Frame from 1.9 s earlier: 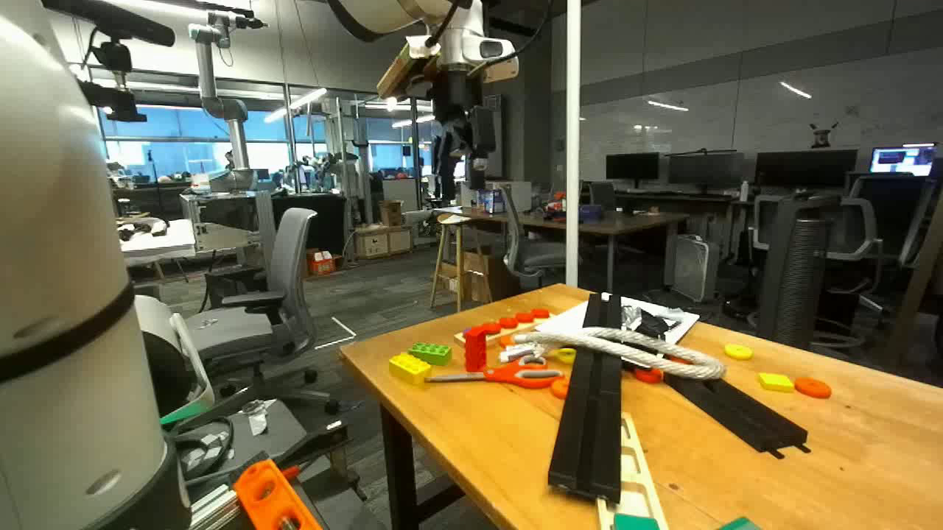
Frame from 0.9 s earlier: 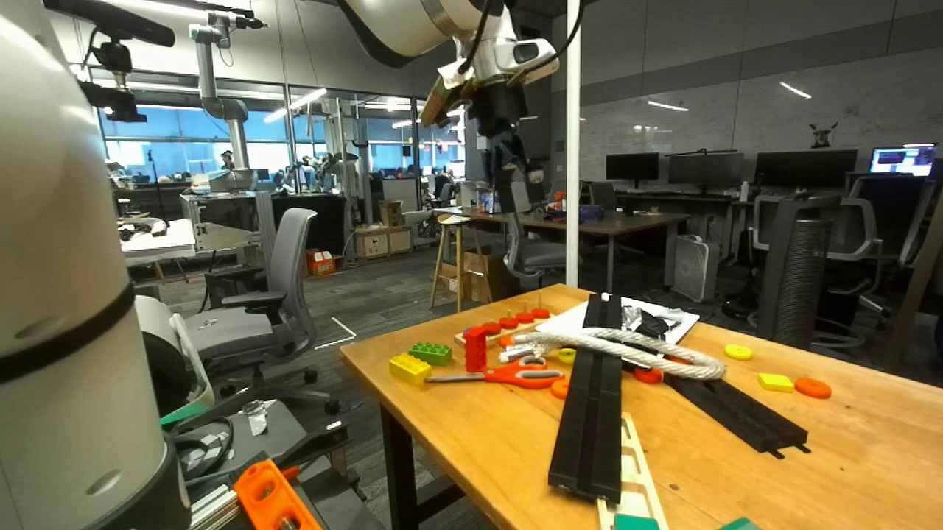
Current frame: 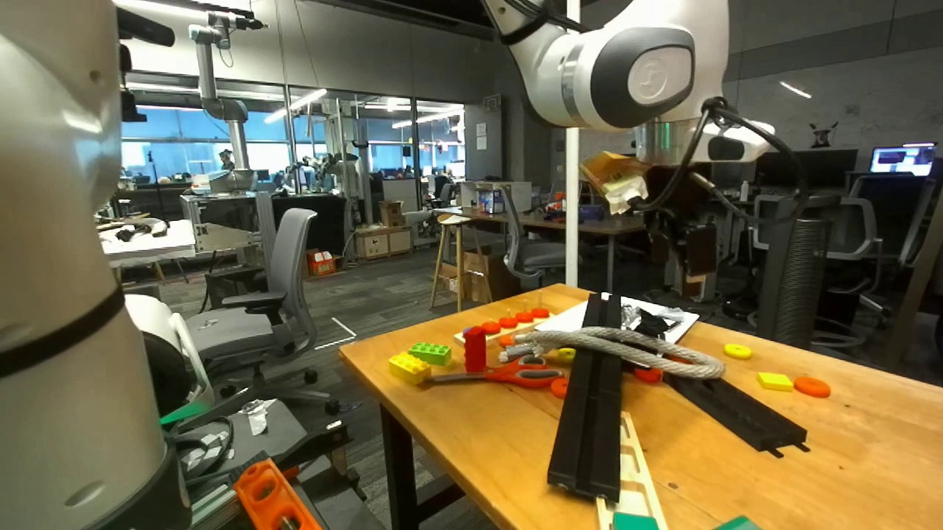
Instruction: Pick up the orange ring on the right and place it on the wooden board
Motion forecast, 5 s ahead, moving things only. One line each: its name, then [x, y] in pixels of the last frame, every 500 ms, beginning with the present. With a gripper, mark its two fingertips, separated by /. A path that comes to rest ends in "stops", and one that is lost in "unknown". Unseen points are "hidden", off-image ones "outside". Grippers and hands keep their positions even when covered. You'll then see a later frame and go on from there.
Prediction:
gripper: [690, 294]/[661, 264] [746, 309]/[714, 276] [790, 322]/[756, 289] [810, 360]/[776, 325] [803, 382]/[773, 347] [818, 390]/[789, 358] [825, 401]/[797, 369] [843, 411]/[814, 378] [847, 407]/[818, 376] [845, 406]/[816, 375] [835, 404]/[807, 373]

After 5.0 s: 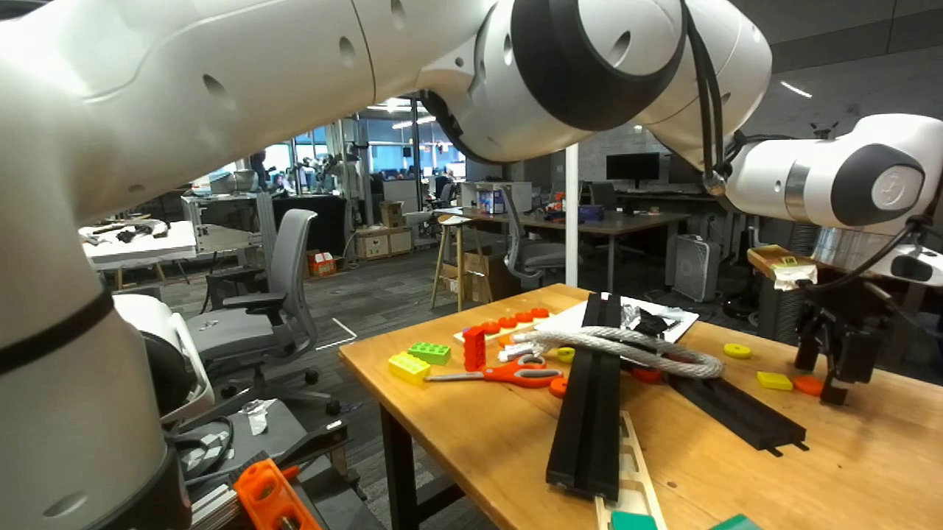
orange ring: [810, 386] [810, 386] [806, 381] [798, 370] [745, 307] [650, 268] [579, 274] [551, 285] [530, 289] stops
gripper: [835, 404]/[807, 373] [826, 403]/[801, 374] [820, 394]/[807, 380] [812, 386]/[800, 373] [762, 313]/[750, 304] [661, 274]/[647, 268] [591, 280]/[576, 274] [559, 299]/[543, 291] [540, 294]/[525, 287] stops

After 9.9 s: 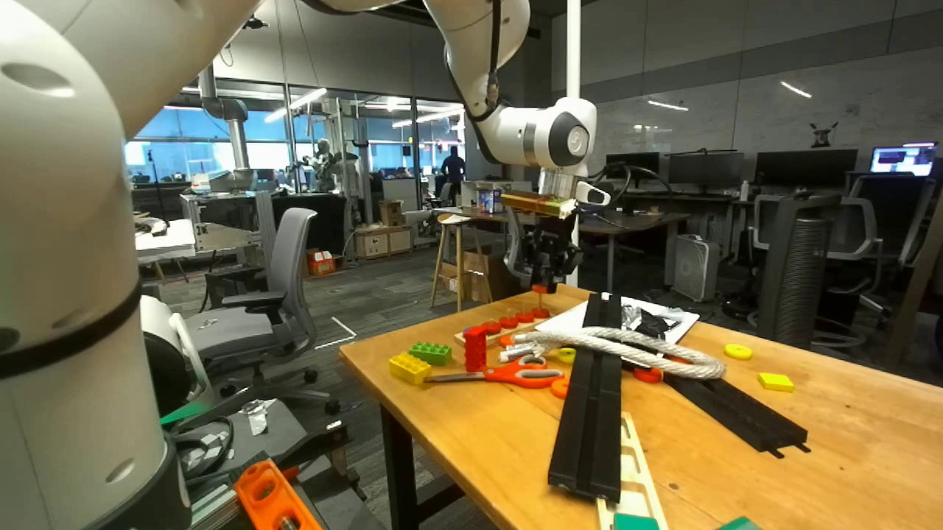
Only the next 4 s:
orange ring: [541, 289] [540, 289] [533, 298] [532, 307] stops
gripper: [552, 293]/[537, 287] [551, 293]/[536, 287] [544, 305]/[529, 299] [547, 312]/[522, 302] [562, 291]/[530, 278] [575, 229]/[544, 220] [566, 223]/[535, 212] [469, 269]/[434, 254] [428, 269]/[377, 264]

